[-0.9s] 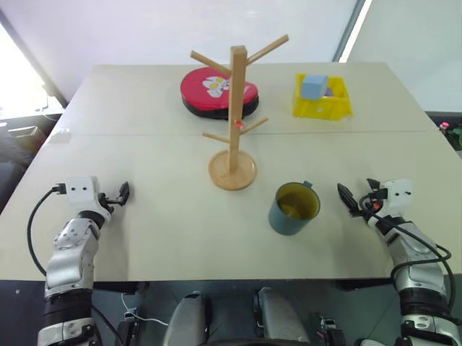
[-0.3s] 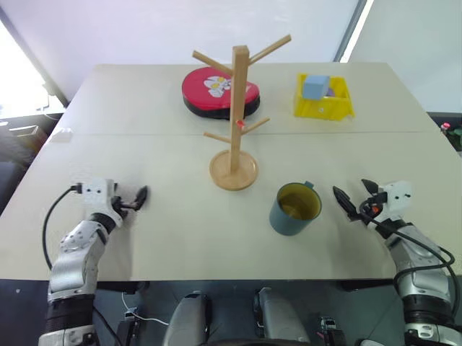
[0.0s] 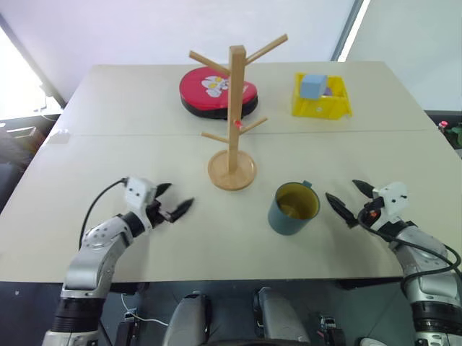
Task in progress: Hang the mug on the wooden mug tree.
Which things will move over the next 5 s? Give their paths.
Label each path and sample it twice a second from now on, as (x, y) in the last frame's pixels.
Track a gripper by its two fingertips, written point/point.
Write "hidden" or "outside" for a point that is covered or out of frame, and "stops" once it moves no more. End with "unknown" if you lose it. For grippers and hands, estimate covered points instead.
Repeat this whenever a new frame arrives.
blue mug with yellow interior: (295, 208) (295, 208) (287, 209) (282, 212) (281, 212) (280, 207) (251, 178) (235, 158) (226, 148) (221, 145) (227, 148)
left gripper: (194, 198)/(172, 184) (212, 218)/(195, 196) (221, 221)/(204, 195) (223, 221)/(206, 194) (223, 221)/(206, 194) (224, 219)/(207, 193) (212, 203)/(194, 178) (209, 189)/(190, 165) (201, 175)/(183, 148) (200, 169)/(182, 141) (200, 167)/(181, 138)
right gripper: (326, 192)/(352, 180) (306, 197)/(327, 179) (295, 188)/(313, 169) (286, 197)/(299, 175) (282, 195)/(287, 182) (280, 187)/(282, 182) (258, 154)/(260, 150) (246, 133)/(248, 130) (239, 126)/(241, 122) (235, 125)/(237, 121) (238, 136)/(254, 111)

